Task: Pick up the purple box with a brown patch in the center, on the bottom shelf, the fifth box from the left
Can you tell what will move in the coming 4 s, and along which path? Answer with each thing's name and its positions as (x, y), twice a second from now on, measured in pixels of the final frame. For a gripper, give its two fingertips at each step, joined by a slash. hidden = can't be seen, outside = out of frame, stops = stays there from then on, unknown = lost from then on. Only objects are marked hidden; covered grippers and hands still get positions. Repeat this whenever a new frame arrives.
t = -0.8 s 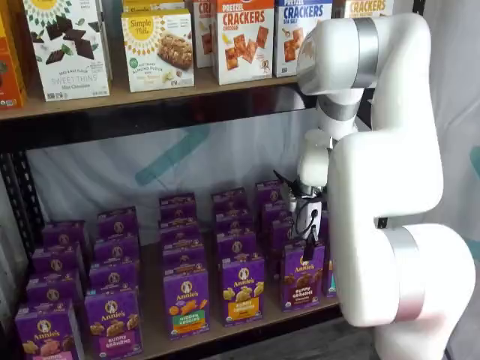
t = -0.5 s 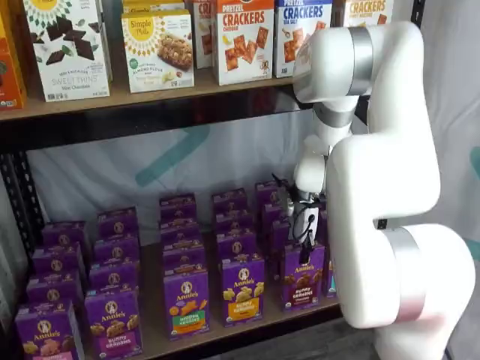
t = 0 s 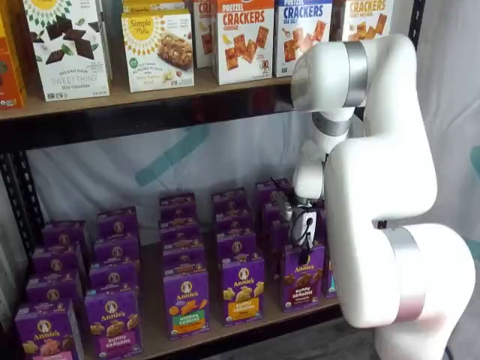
purple chocolate Bunny Grahams box with brown patch: (302, 277) (302, 277) (302, 277) (302, 277) (302, 277) (302, 277) (302, 280) (302, 285) (306, 290)
robot gripper: (301, 265)/(296, 250) (303, 270)/(296, 254) (303, 271)/(297, 255) (302, 271)/(297, 257) (302, 272)/(298, 261) (302, 273)/(299, 265) (302, 274)/(299, 267) (302, 277)/(299, 270) (305, 281)/(302, 274)

